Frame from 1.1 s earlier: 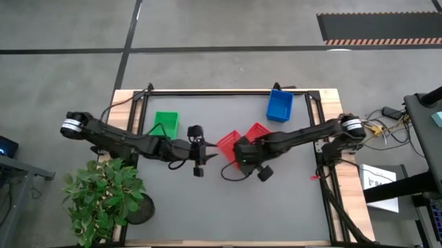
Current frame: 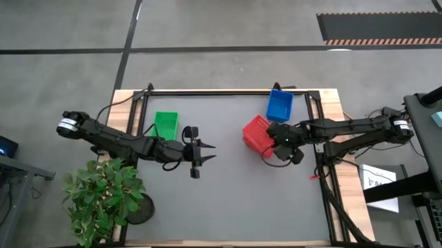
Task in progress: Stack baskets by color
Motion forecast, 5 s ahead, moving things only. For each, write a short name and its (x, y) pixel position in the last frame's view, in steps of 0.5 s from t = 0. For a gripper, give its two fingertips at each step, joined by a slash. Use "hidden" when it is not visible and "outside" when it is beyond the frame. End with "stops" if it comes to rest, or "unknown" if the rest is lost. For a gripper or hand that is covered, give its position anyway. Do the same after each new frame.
robot's left gripper: (215, 148)/(216, 154) (215, 148)/(216, 154) (215, 148)/(216, 154) (215, 148)/(215, 155) (215, 148)/(215, 155) (215, 148)/(215, 155) (214, 149)/(214, 156) (198, 168)/(198, 168) (185, 156)/(185, 156) (179, 154)/(179, 154) (180, 154)/(180, 154)
robot's right gripper: (272, 147)/(272, 147) (273, 149)/(273, 149) (272, 147)/(272, 147) (272, 149)/(269, 145) (270, 148)/(266, 143) (272, 147)/(268, 141) (272, 148)/(269, 142) (254, 154)/(254, 154) (263, 144)/(263, 144) (275, 143)/(275, 143) (280, 144)/(280, 144)

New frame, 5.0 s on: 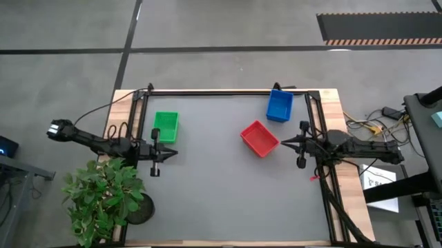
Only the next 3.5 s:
robot's left gripper: (180, 154)/(180, 154) (180, 155)/(180, 155) (182, 156)/(182, 157) (184, 159)/(184, 159) (184, 162)/(184, 162) stops

